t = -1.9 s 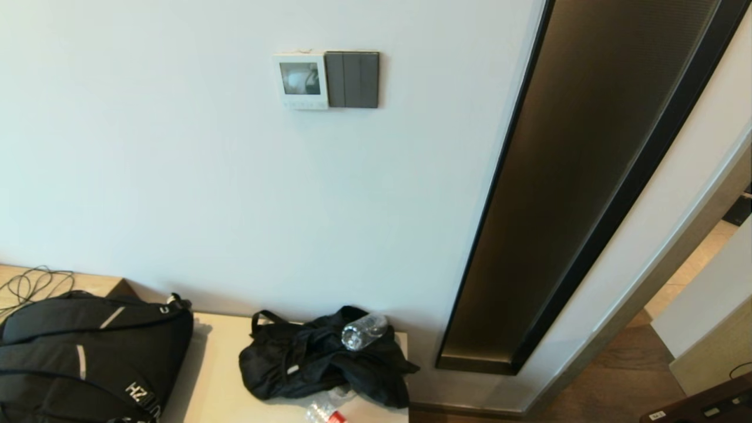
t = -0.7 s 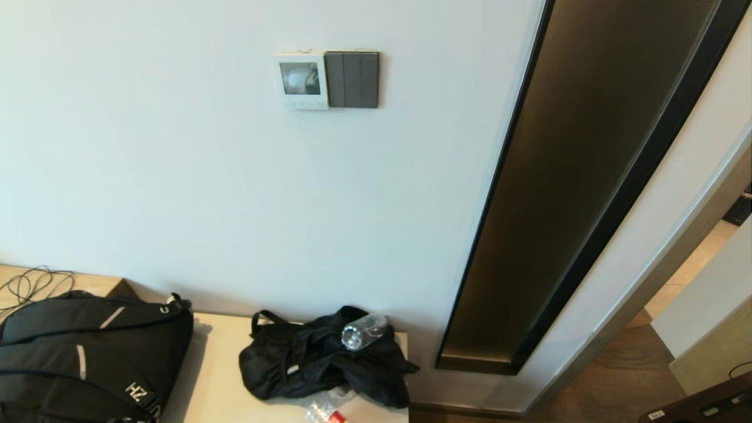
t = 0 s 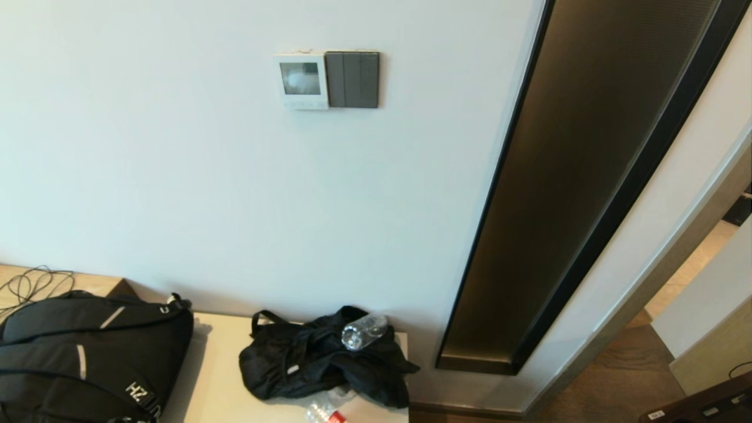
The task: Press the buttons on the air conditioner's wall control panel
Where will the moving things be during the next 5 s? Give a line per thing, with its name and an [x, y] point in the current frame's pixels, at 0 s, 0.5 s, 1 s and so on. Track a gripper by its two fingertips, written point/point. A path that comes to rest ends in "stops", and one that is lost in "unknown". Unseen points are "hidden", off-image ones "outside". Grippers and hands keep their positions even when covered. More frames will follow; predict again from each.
robot's left gripper: outside outside [220, 106]/[221, 106] [310, 109]/[312, 109] [336, 112]/[337, 112] [345, 118]/[346, 118] [336, 107]/[337, 107] [336, 109]/[337, 109] [330, 108]/[331, 108] [327, 106]/[328, 106] [320, 110]/[321, 110]

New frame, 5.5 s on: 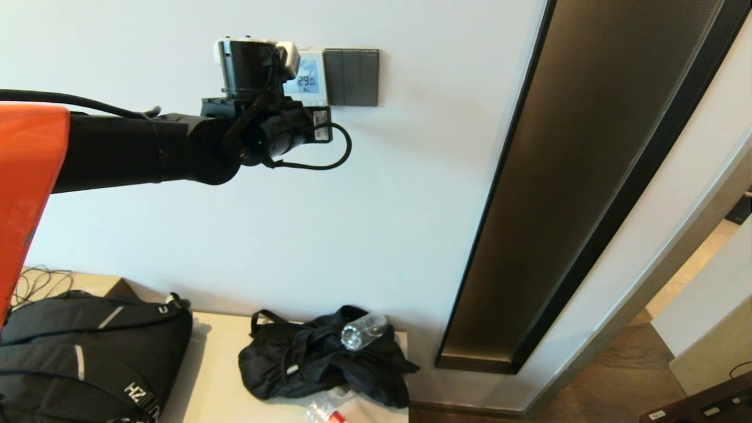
robot's left gripper: [318, 115]/[319, 115] [312, 107]/[313, 107] [300, 106]/[301, 106] [302, 106]/[303, 106] [301, 107]/[302, 107] [296, 107]/[297, 107] [301, 99]/[302, 99] [308, 105]/[309, 105] [305, 107]/[306, 107] [301, 102]/[302, 102] [302, 101]/[303, 101]

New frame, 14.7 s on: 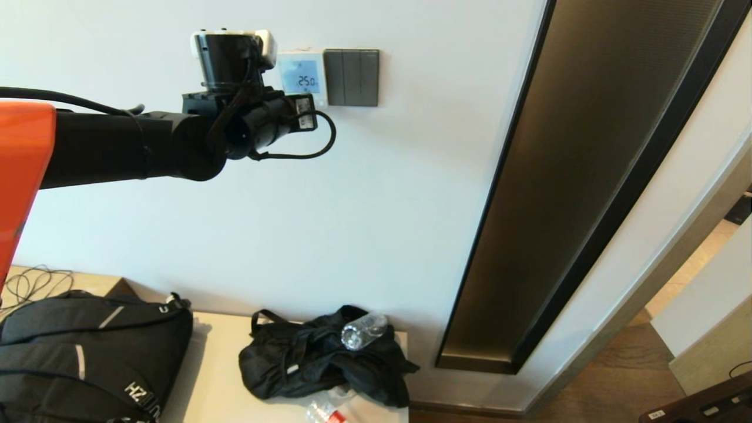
robot's left gripper: [302, 103]/[303, 103] [306, 106]/[307, 105] [298, 104]/[299, 104] [246, 98]/[247, 98] [72, 128]/[74, 128] outside outside outside stops

